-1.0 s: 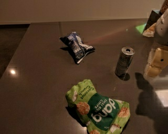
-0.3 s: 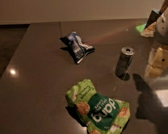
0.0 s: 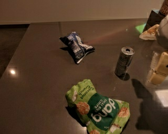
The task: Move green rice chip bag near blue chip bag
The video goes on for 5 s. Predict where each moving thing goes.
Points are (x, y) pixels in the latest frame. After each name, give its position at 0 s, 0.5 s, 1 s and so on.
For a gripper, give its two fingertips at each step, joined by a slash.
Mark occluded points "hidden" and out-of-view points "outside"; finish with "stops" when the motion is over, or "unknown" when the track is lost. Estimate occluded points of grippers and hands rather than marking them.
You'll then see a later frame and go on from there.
green rice chip bag: (98, 110) (98, 110) (98, 110) (98, 110) (98, 110) (94, 110) (89, 96) (83, 82) (76, 70) (75, 67) (77, 64)
robot gripper: (139, 37)/(148, 86) (127, 52)/(136, 107) (115, 64)/(124, 119) (105, 75)/(112, 127) (94, 85)/(99, 133) (91, 95)/(91, 117) (86, 84)/(86, 101) (80, 72)/(79, 85) (73, 63)/(72, 73) (72, 60)/(71, 69) (73, 58)/(71, 66)

